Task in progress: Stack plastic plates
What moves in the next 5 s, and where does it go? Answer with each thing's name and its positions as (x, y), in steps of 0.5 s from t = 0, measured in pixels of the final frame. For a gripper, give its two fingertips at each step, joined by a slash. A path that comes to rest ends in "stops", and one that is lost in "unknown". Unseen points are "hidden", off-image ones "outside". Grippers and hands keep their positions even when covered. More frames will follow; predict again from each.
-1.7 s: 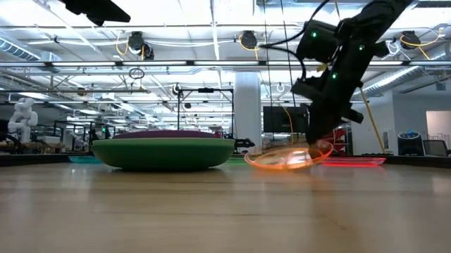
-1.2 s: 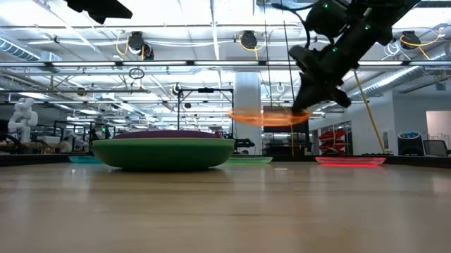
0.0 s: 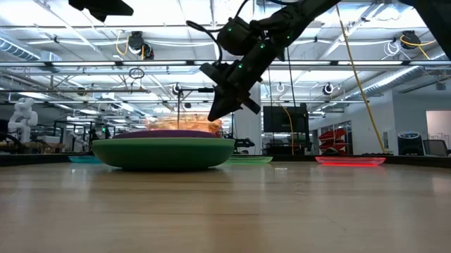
robot's left gripper: (133, 12)/(133, 12) (132, 13)/(132, 13) (141, 33)/(141, 33) (153, 59)/(153, 59) (146, 78)/(147, 78) (115, 123)/(115, 123) (103, 140)/(103, 140) (104, 151)/(102, 151) (109, 154)/(108, 155) stops
robot's right gripper: (211, 121)/(211, 121) (210, 122)/(216, 126) (233, 101)/(237, 104) (255, 92)/(256, 94) (260, 50)/(261, 52) (264, 53)/(265, 55) (266, 59)/(267, 60) (269, 67)/(269, 68) stops

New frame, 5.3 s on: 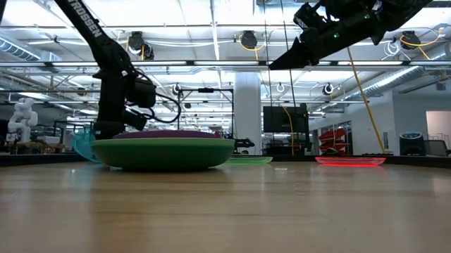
translucent blue plate: (96, 146) (98, 160) (110, 146) (122, 133) (135, 119) (148, 117) (156, 118) (156, 122) hidden hidden hidden
robot's left gripper: (105, 163)/(104, 164) (106, 162)/(105, 163) (106, 162)/(106, 162) (111, 138)/(111, 138) (128, 108)/(128, 108) (143, 92)/(143, 92) (142, 108)/(142, 108) (143, 109)/(141, 108) (148, 102)/(141, 103) (158, 64)/(154, 65) (142, 71)/(140, 71)
robot's right gripper: (269, 67)/(270, 68) (269, 67)/(270, 68) (269, 67)/(270, 68) (269, 67)/(270, 68) (269, 67)/(270, 68) (269, 67)/(269, 68) (269, 66)/(269, 68) (269, 66)/(269, 68) (267, 68)/(269, 71) (250, 88)/(254, 90) (251, 115)/(258, 117)

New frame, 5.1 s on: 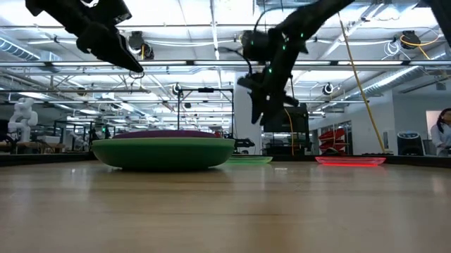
translucent light green plate: (247, 160) (247, 160) (247, 160) (240, 160) (240, 157) (232, 142) (224, 128) (197, 107) (179, 124) hidden hidden
robot's left gripper: (142, 70)/(140, 71) (143, 70)/(141, 71) (143, 70)/(141, 71) (143, 70)/(141, 71) (143, 70)/(141, 71) (143, 70)/(141, 71) (143, 69)/(141, 70) (148, 64)/(146, 64) (151, 59)/(150, 59) (151, 59)/(150, 59) (156, 74)/(153, 74)
robot's right gripper: (254, 124)/(261, 126) (269, 155)/(277, 156) (269, 159)/(276, 160) (258, 158)/(265, 160) (258, 166)/(261, 167) (256, 167)/(257, 167) (252, 137)/(252, 137) (223, 108)/(223, 108) (206, 120)/(206, 120) (203, 120)/(208, 124) (207, 111)/(214, 116)

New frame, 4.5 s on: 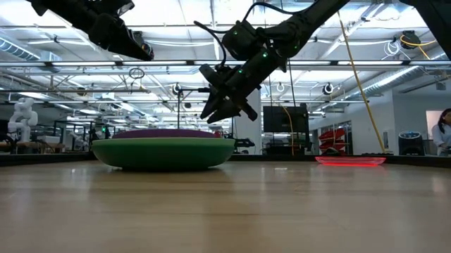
translucent pink plate: (350, 161) (350, 161) (350, 161) (350, 161) (350, 161) (350, 161) (351, 161) (342, 155) (294, 130) (215, 92) (172, 117)
robot's left gripper: (151, 59)/(150, 59) (156, 74)/(153, 74) (171, 130)/(169, 132) (146, 146)/(142, 148) (148, 138)/(143, 139) (159, 124)/(153, 125) (160, 92)/(156, 91) (158, 64)/(153, 62) (158, 58)/(155, 56) (149, 30)/(146, 26) (145, 23)/(141, 19)
robot's right gripper: (203, 120)/(208, 124) (207, 111)/(214, 116) (244, 79)/(248, 80) (243, 74)/(247, 76) (289, 111)/(294, 110) (335, 159)/(340, 157) (331, 163)/(336, 161) (329, 161)/(329, 161) (286, 128)/(286, 128) (216, 78)/(216, 78) (175, 108)/(175, 108)

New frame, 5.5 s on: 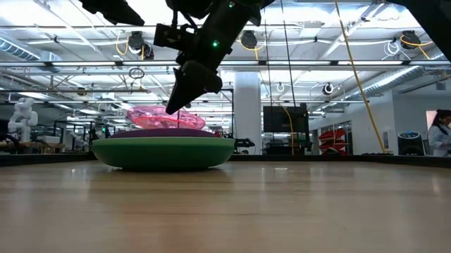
robot's left gripper: (144, 24)/(139, 20) (144, 24)/(139, 20) (140, 32)/(134, 28) (126, 32)/(119, 27) (102, 32)/(95, 25) (95, 20)/(87, 12) (99, 29)/(93, 21) (99, 29)/(93, 21) (113, 71)/(107, 65) (116, 78)/(114, 73) (116, 77)/(114, 74)
robot's right gripper: (171, 113)/(171, 113) (171, 114)/(171, 112) (183, 104)/(183, 102) (232, 91)/(232, 90) (289, 67)/(288, 67) (322, 55)/(321, 57) (342, 61)/(340, 62) (343, 75)/(342, 76) (342, 81)/(341, 82) stops

